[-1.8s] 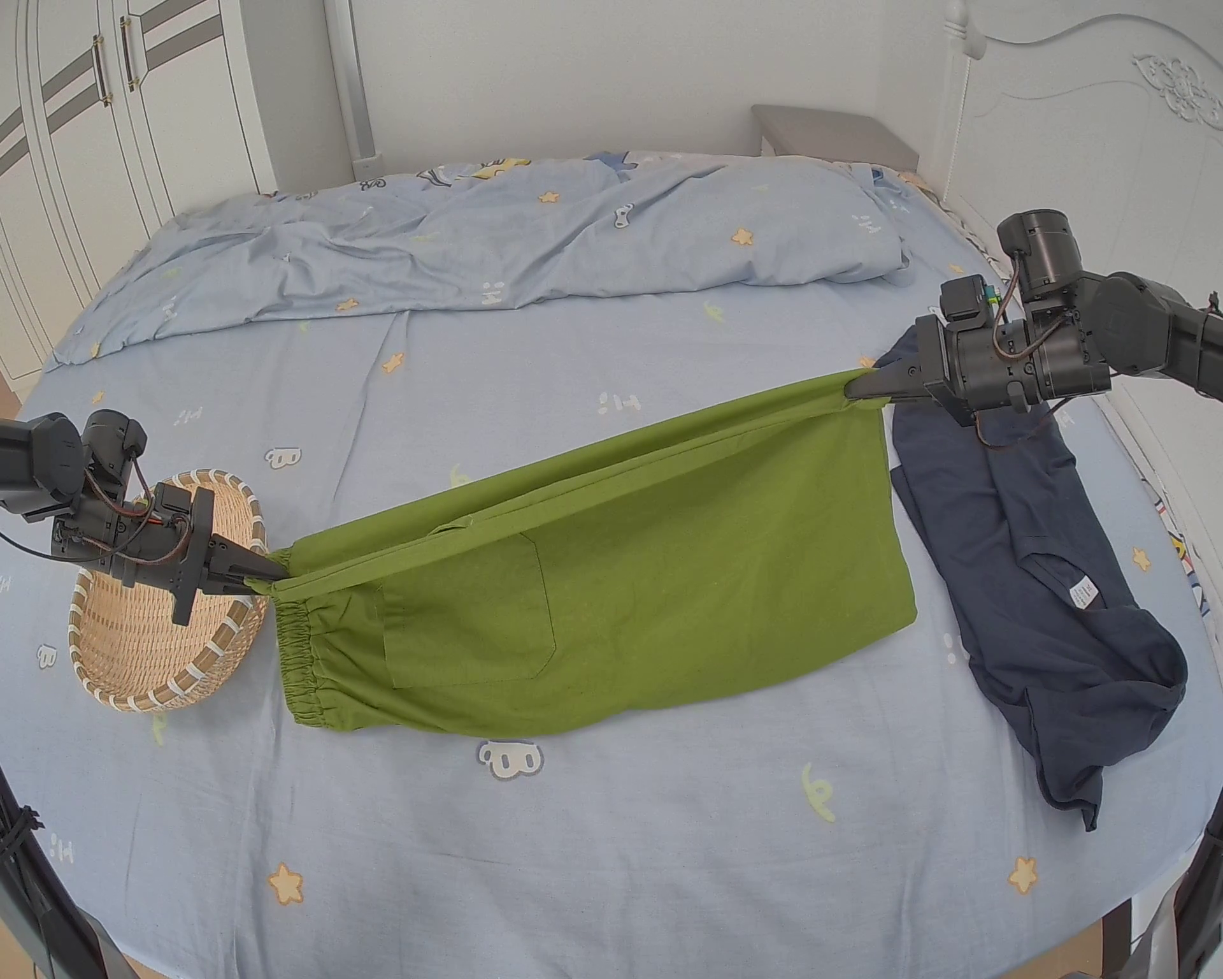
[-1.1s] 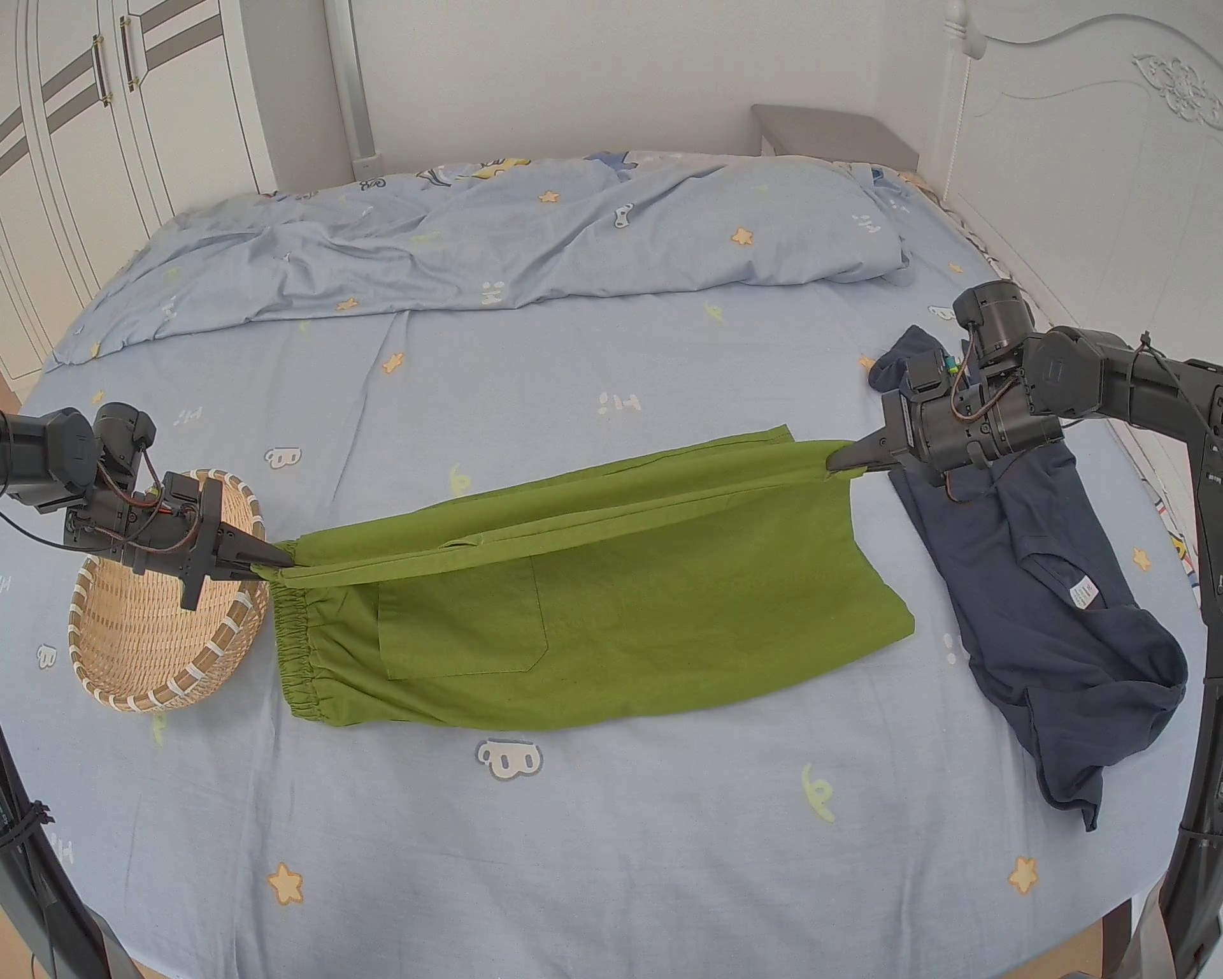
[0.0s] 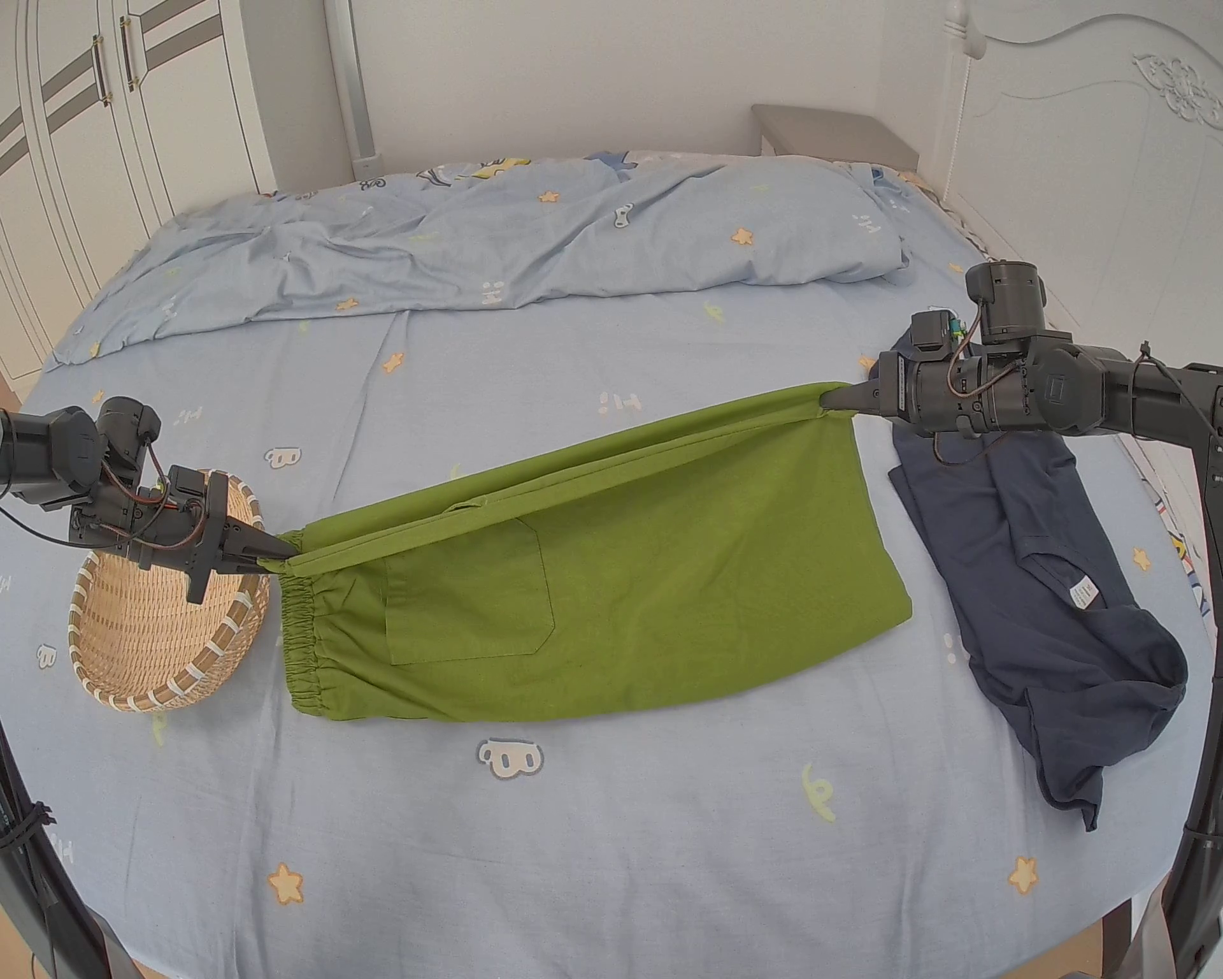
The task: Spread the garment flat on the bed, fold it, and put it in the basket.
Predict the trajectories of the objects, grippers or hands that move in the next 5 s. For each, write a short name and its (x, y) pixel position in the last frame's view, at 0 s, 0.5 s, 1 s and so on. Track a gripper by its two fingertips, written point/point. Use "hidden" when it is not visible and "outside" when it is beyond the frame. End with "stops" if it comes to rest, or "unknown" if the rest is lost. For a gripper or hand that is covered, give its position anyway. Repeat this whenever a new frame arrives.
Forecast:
wicker basket: (168, 591) (165, 592) (154, 594) (153, 593) (153, 593) (153, 593) (153, 593) (153, 593) (153, 588) (148, 582) (138, 579)
robot's left gripper: (284, 559)/(287, 552) (298, 551)/(303, 540) (285, 577)/(317, 509) (296, 560)/(331, 488) (387, 569)/(448, 518) (419, 511)/(479, 454) (406, 494)/(460, 433) (370, 545)/(424, 480) (284, 576)/(319, 528) (307, 624)/(346, 588) (310, 636)/(357, 615)
robot's right gripper: (829, 402)/(833, 404) (823, 410)/(829, 413) (789, 416)/(839, 434) (815, 448)/(865, 471) (861, 458)/(899, 481) stops

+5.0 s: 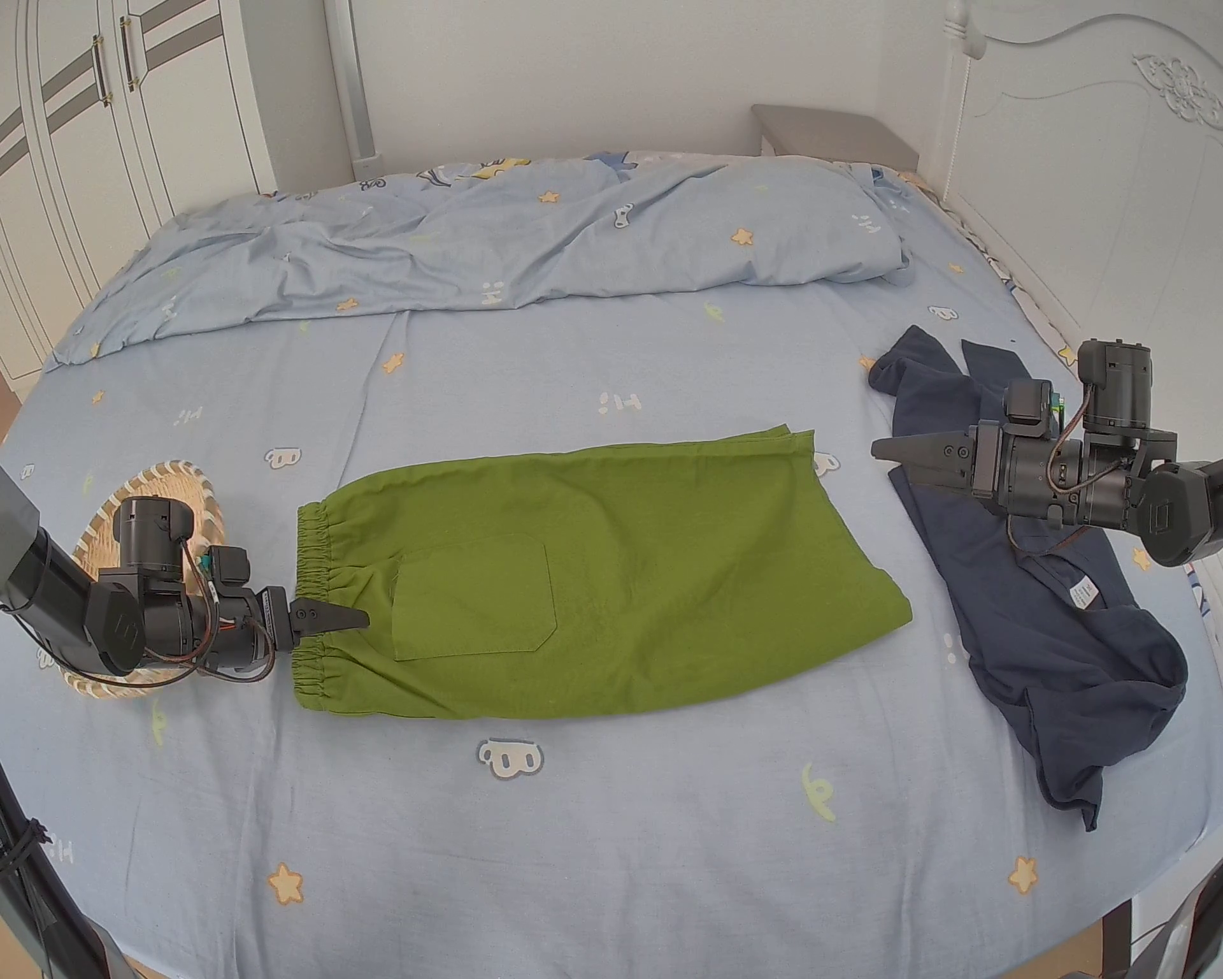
green shorts: (589, 577) (589, 577) (589, 577) (588, 577) (582, 573) (581, 571) (584, 570) (589, 609) (597, 675) (606, 778) (600, 801)
robot's left gripper: (311, 635)/(358, 613) (310, 636)/(358, 615) (348, 628)/(385, 591) (359, 613)/(364, 606) (347, 597)/(351, 590) (347, 595)/(352, 588) (348, 596)/(352, 589) (349, 601)/(353, 593) (326, 672)/(330, 663) (297, 779)/(302, 775) (300, 807)/(305, 804)
robot's right gripper: (869, 453)/(905, 474) (868, 454)/(904, 476) (869, 452)/(905, 475) (868, 497)/(911, 513) (831, 552)/(875, 566) (794, 568)/(837, 584) (814, 564)/(821, 571) (831, 570)/(834, 574) (868, 623)/(871, 626) (898, 777)/(900, 778) (894, 816)/(896, 815)

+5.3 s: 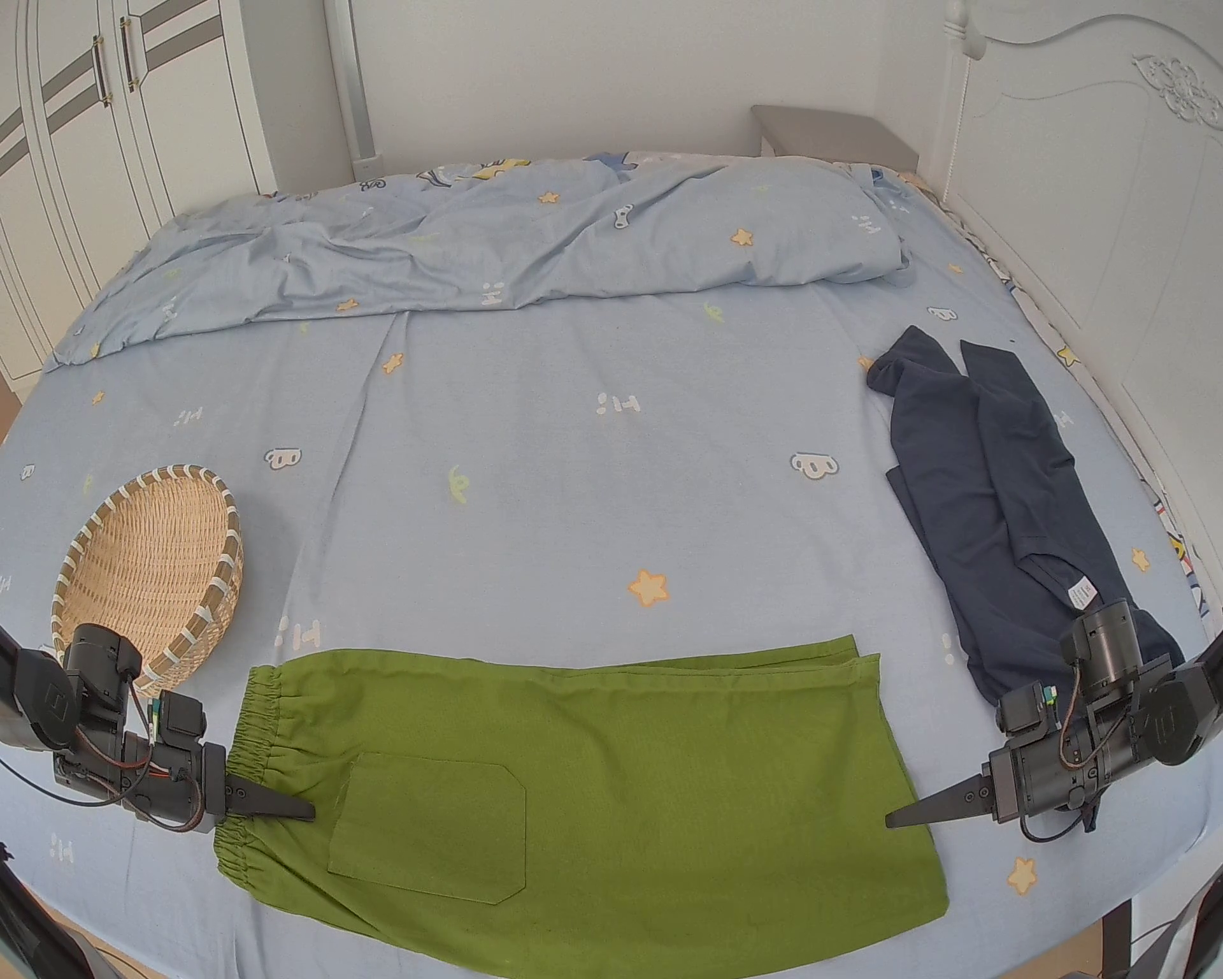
green shorts: (596, 815) (557, 812) (519, 805) (481, 795) (515, 791) (573, 788) (620, 799) (631, 809) stops
robot's left gripper: (299, 806)/(305, 803) (268, 789)/(276, 787) (190, 722)/(200, 721) (208, 725)/(220, 728) (319, 704)/(337, 713) (502, 742)/(527, 752) (604, 773)/(630, 782) (607, 782)/(720, 820) (656, 759)/(813, 773) (463, 759)/(541, 728) (438, 807)/(497, 780)
robot's right gripper: (885, 821)/(901, 819) (905, 745)/(931, 746) (957, 608)/(980, 624) (964, 595)/(986, 611) (965, 594)/(987, 609) (957, 602)/(981, 616) stops

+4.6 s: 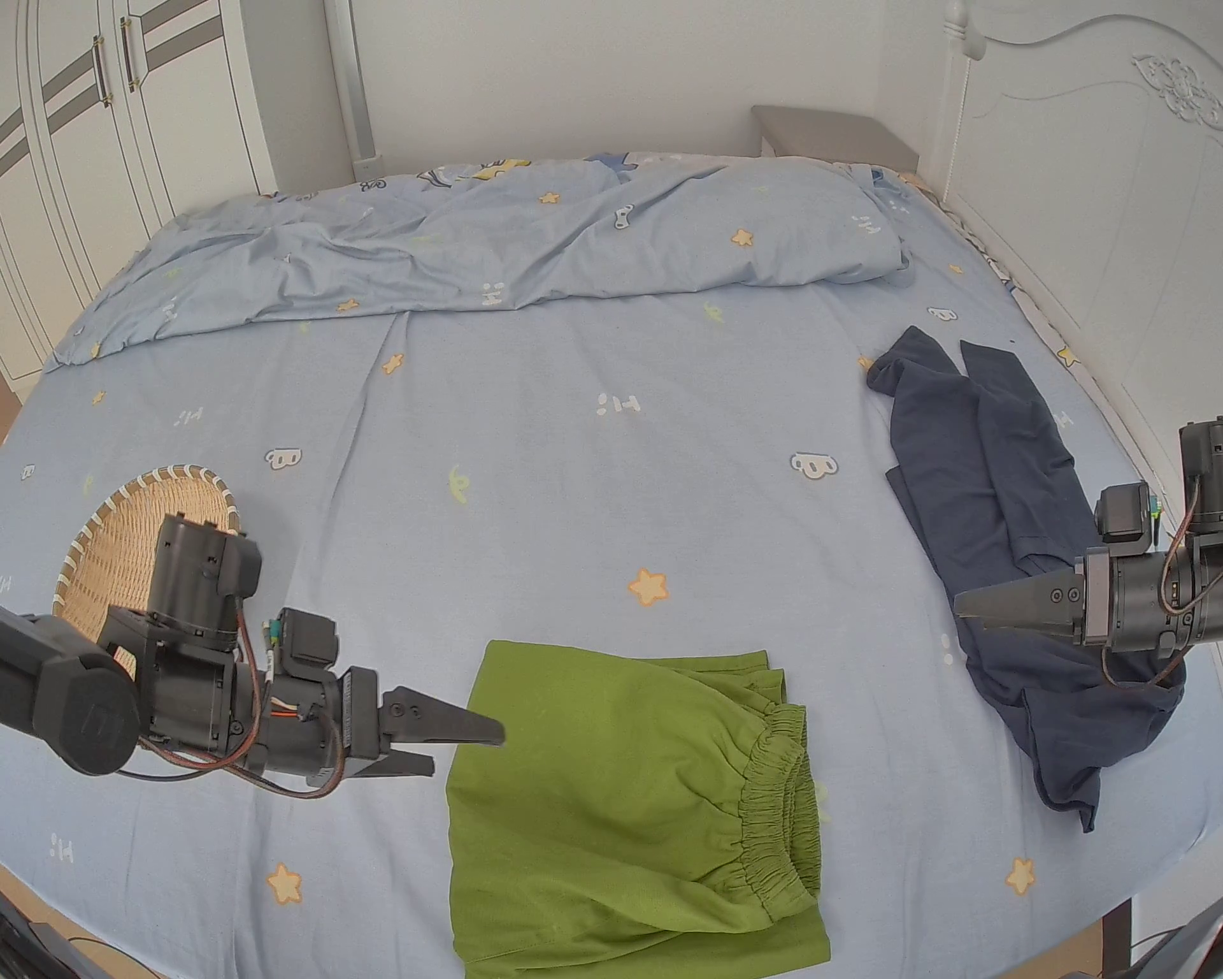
green shorts: (634, 815) (635, 815) (636, 815) (626, 816) (565, 795) (513, 763) (498, 740) (491, 720) (483, 700) (411, 601) (323, 483)
wicker basket: (147, 581) (147, 581) (147, 581) (147, 581) (147, 581) (153, 582) (179, 588) (216, 596) (253, 604) stops
robot's left gripper: (431, 756)/(496, 725) (454, 818)/(514, 792) (524, 804)/(583, 775) (551, 817)/(558, 814) (491, 822)/(497, 818) (449, 727)/(456, 723) (449, 723)/(456, 719) (454, 735)/(461, 732) (456, 685)/(463, 683) (347, 573)/(353, 574) (263, 390)/(269, 388)
robot's right gripper: (952, 607)/(978, 617) (955, 609)/(978, 617) (953, 613)/(977, 618) (952, 614)/(977, 619) (951, 615)/(976, 620) (946, 621)/(972, 625) (944, 625)/(969, 627) (942, 628)/(968, 630) (937, 635)/(965, 635) (929, 646)/(960, 641) (929, 647)/(960, 642)

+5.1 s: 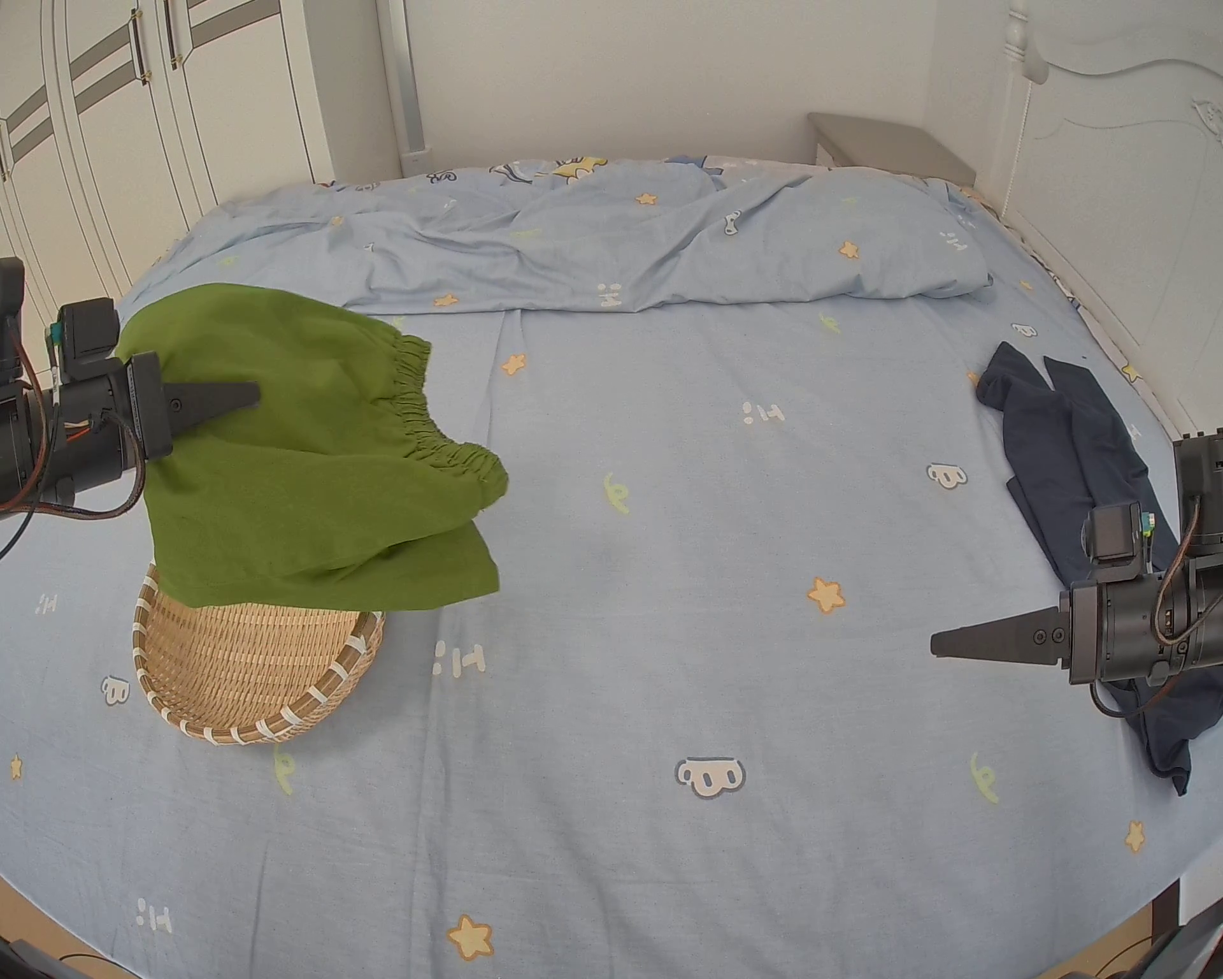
green shorts: (306, 459) (307, 526) (308, 593) stops
robot's left gripper: (245, 385)/(250, 382) (217, 535)/(222, 531) (237, 612)/(241, 608) (233, 625)/(266, 593) (176, 612)/(232, 562) (105, 573)/(170, 529) (5, 715)/(40, 733) (46, 834)/(124, 884) (32, 809)/(114, 847) (58, 819)/(149, 875) (58, 820)/(147, 874)
robot's right gripper: (929, 647)/(960, 642) (934, 644)/(963, 637) (931, 655)/(959, 644) (929, 660)/(958, 648) (929, 661)/(958, 649) (950, 702)/(978, 666) (1081, 827)/(1096, 743) (1097, 933)/(1132, 834) (1177, 794)/outside (1170, 800)/outside (1149, 822)/(1213, 778)

